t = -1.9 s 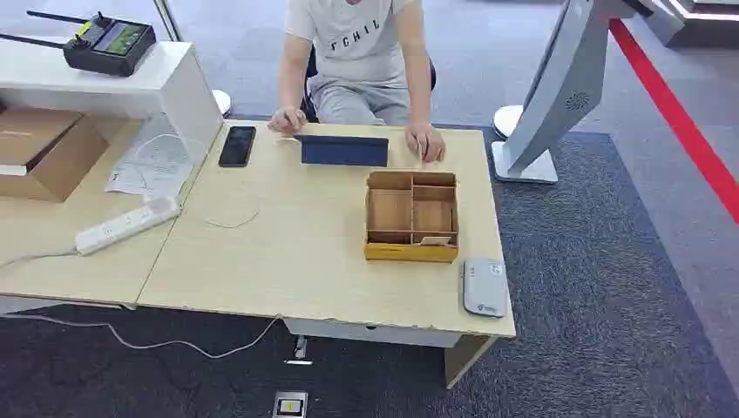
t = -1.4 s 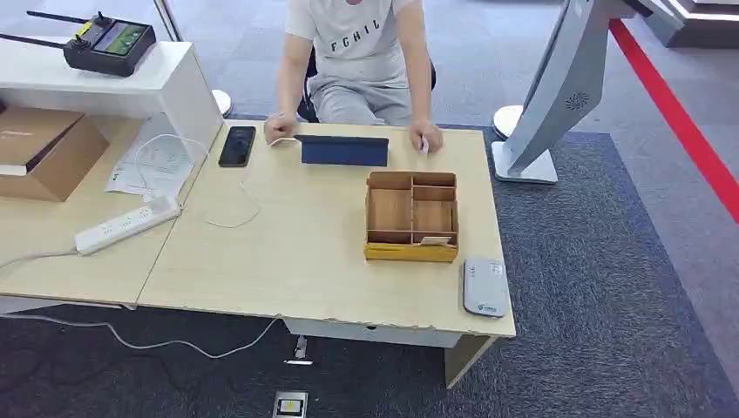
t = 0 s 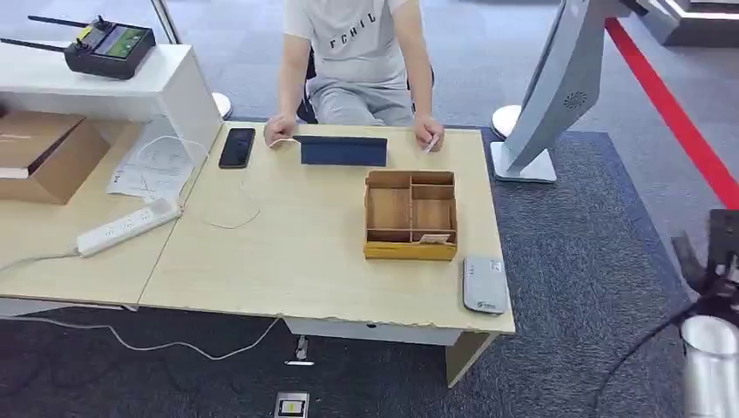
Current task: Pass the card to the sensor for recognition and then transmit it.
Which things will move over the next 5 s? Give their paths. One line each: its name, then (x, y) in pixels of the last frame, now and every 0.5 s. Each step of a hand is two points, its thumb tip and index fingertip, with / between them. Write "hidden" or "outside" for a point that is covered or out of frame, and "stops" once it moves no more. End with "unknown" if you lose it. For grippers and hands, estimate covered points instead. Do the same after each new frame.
white card: (431, 144) (462, 121) (488, 154) (514, 188) (526, 202) (526, 202) (526, 208) (526, 218) hidden hidden hidden
human hand on the right: (427, 140)/(435, 147) (461, 118)/(469, 120) (488, 149)/(497, 151) (515, 179)/(525, 183) (528, 193)/(537, 196) (527, 194)/(538, 193) (498, 183)/(510, 182) (453, 163)/(463, 167) (426, 154)/(434, 162) stops
five-fingered robot hand: (718, 237)/(736, 214) (543, 158)/(561, 120) (536, 175)/(551, 134) (529, 192)/(541, 148) (528, 200)/(538, 153) (527, 200)/(533, 167) (524, 206)/(528, 185) (521, 218)/(527, 198) (518, 239)/(525, 219) (511, 259)/(519, 242) (505, 272)/(512, 254)

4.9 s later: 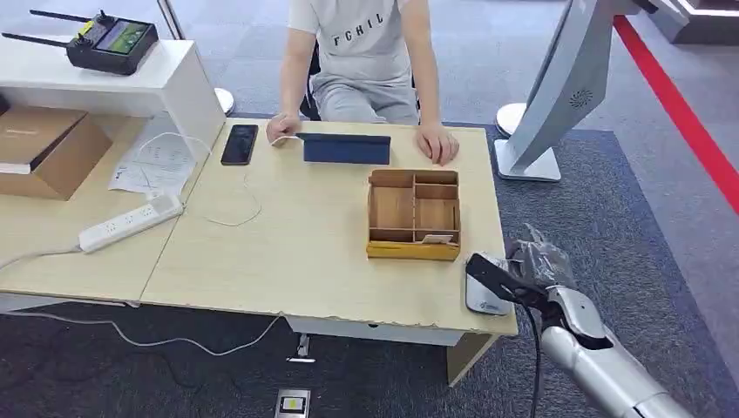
white card: hidden hidden (510, 275) (527, 198) (494, 144) (459, 141) (464, 140) (452, 126) hidden hidden hidden
human hand on the right: (426, 152)/(435, 161) (425, 152)/(435, 161) (425, 152)/(434, 161) (425, 152)/(435, 159) (438, 115)/(451, 122) (446, 115)/(461, 115) (458, 129)/(471, 122) (449, 122)/(459, 116) (420, 132)/(432, 147) (409, 144)/(426, 161) (409, 152)/(433, 163)
five-fingered robot hand: (506, 270)/(513, 252) (503, 281)/(507, 264) (502, 281)/(503, 265) (517, 204)/(519, 185) (487, 152)/(484, 130) (456, 152)/(451, 131) (457, 163)/(463, 121) (453, 170)/(477, 109) (471, 212)/(493, 144) (461, 263)/(482, 178) (441, 293)/(461, 201)

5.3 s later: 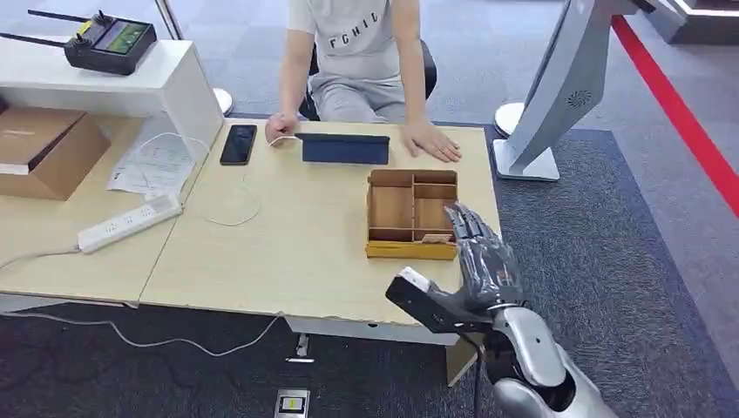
human hand on the right: (415, 155)/(446, 161) (418, 148)/(428, 164) stops
five-fingered robot hand: (427, 291)/(447, 209) (419, 287)/(433, 213) (411, 273)/(423, 206) (407, 269)/(413, 211) (411, 260)/(413, 207) (412, 253)/(410, 202) (420, 249)/(419, 202) (427, 247)/(426, 202) (429, 247)/(427, 202) (431, 247)/(428, 205) (433, 246)/(431, 211)

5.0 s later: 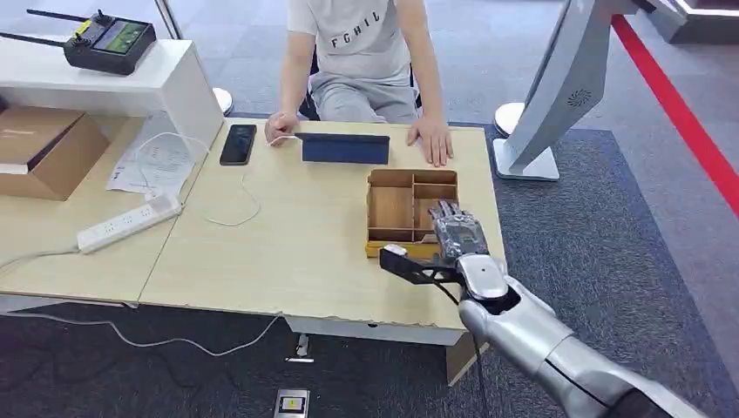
beige paper slip: (436, 240) (439, 242) (442, 244) (441, 247) (437, 247) (431, 242) (426, 235) (423, 217) (419, 199) (403, 176) (405, 162)
human hand on the right: (409, 143)/(428, 162) (409, 143)/(428, 162) (409, 143)/(428, 162) (409, 143)/(428, 162) (409, 143)/(428, 162) (409, 143)/(428, 162) (409, 142)/(428, 161) (410, 139)/(427, 155) (411, 136)/(425, 150) (393, 123)/(406, 133) (388, 134)/(403, 138)
five-fingered robot hand: (433, 246)/(431, 211) (439, 247)/(441, 229) (442, 248)/(444, 231) (441, 251)/(443, 235) (437, 251)/(437, 235) (431, 248)/(430, 229) (427, 241)/(423, 221) (423, 223)/(420, 203) (420, 206)/(416, 184) (406, 182)/(400, 158) (406, 173)/(402, 146)

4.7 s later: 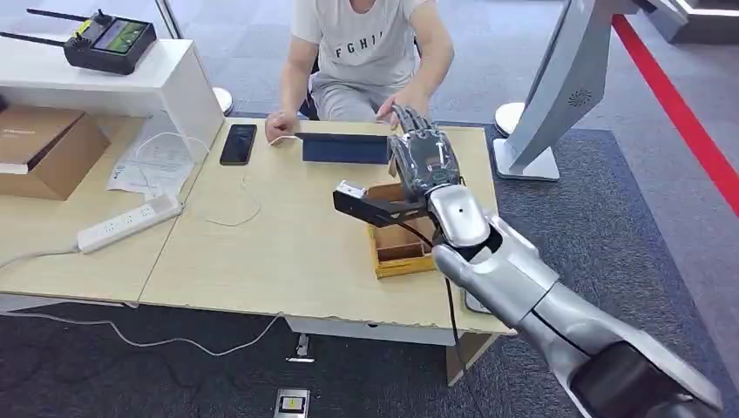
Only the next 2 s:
beige paper slip: (395, 165) (412, 161) (416, 143) (417, 132) (409, 143)
human hand on the right: (379, 117)/(393, 127) (395, 146)/(410, 146) (408, 133)/(417, 137) (415, 125)/(420, 133) (402, 137)/(408, 149)
five-fingered robot hand: (400, 172)/(391, 147) (410, 173)/(409, 146) (429, 174)/(441, 131) (477, 185)/(499, 132) (606, 224)/(632, 181)

